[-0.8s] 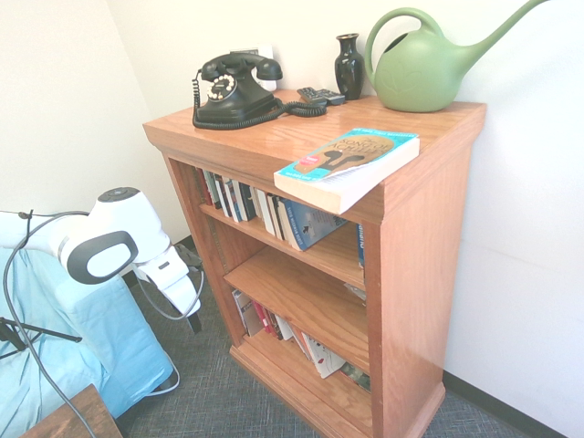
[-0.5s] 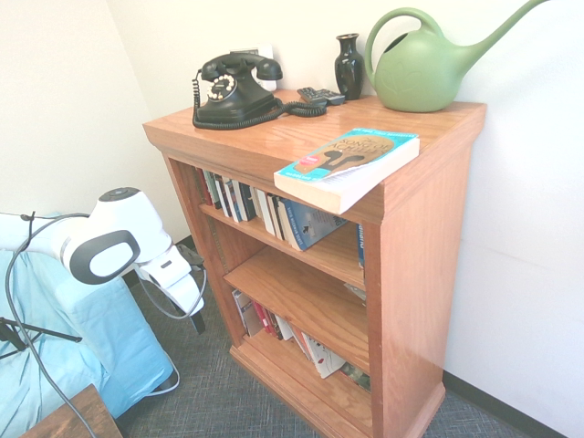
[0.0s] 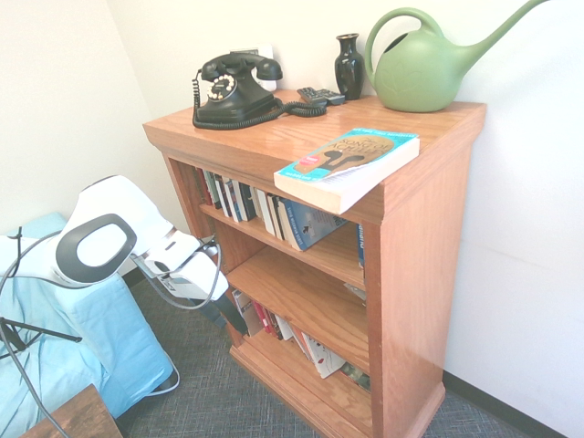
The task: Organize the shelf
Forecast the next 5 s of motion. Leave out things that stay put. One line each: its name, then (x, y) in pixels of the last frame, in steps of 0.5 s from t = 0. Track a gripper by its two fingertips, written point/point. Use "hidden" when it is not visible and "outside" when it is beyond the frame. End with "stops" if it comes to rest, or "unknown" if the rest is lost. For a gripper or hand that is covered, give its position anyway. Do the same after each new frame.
turquoise paperback book: (348, 167) (348, 167) (348, 167) (348, 167) (348, 167) (348, 167) (349, 167) (352, 166) (341, 160) (316, 154) (260, 164)
gripper: (239, 325)/(220, 319) (269, 299)/(253, 313) (294, 204)/(284, 243) (300, 162)/(294, 208) (321, 154)/(312, 199) (333, 149)/(323, 194) (342, 150)/(332, 190) (345, 161)/(339, 184) (340, 165)/(338, 173) (311, 155)/(309, 163) (247, 161)/(246, 167)

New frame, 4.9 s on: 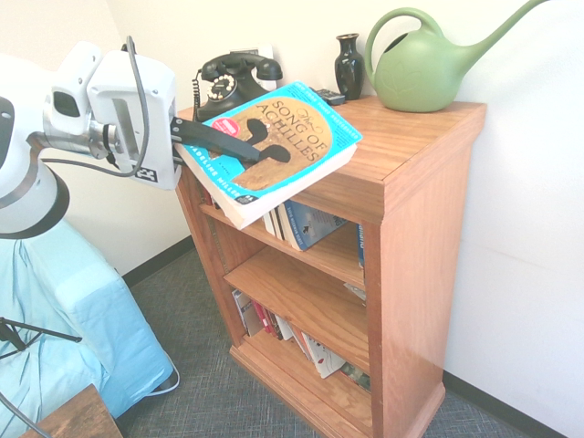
turquoise paperback book: (267, 151) (232, 212) (231, 243) (254, 255) (277, 266) (284, 255) (287, 251) (293, 249) (299, 245) (300, 233) (295, 221)
gripper: (262, 153)/(260, 160) (199, 218)/(197, 220) (208, 270)/(205, 270) (242, 281)/(239, 281) (263, 280)/(259, 280) (273, 263)/(269, 262) (276, 258)/(273, 258) (282, 256)/(278, 255) (288, 260)/(284, 259) (293, 239)/(290, 239) (285, 231)/(281, 230)

